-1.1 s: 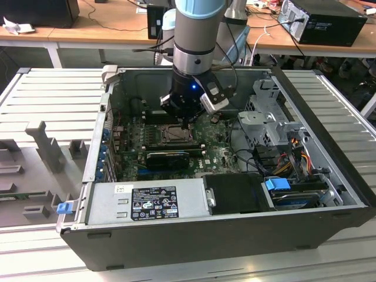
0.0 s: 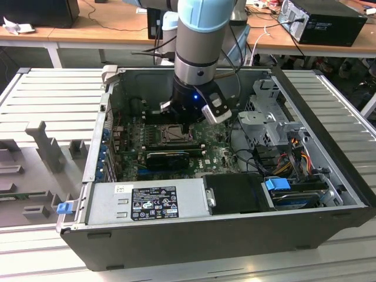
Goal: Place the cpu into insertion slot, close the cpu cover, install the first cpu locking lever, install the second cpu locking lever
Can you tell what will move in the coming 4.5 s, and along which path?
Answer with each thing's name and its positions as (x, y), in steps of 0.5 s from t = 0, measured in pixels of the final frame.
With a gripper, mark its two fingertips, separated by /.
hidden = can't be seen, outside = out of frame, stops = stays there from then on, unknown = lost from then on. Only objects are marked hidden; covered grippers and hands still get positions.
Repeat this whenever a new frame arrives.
gripper: (185, 134)/(185, 134) (181, 138)/(181, 138) (173, 138)/(173, 138) (171, 140)/(171, 140) (167, 142)/(167, 142) (166, 142)/(166, 142) (164, 145)/(164, 145) stops

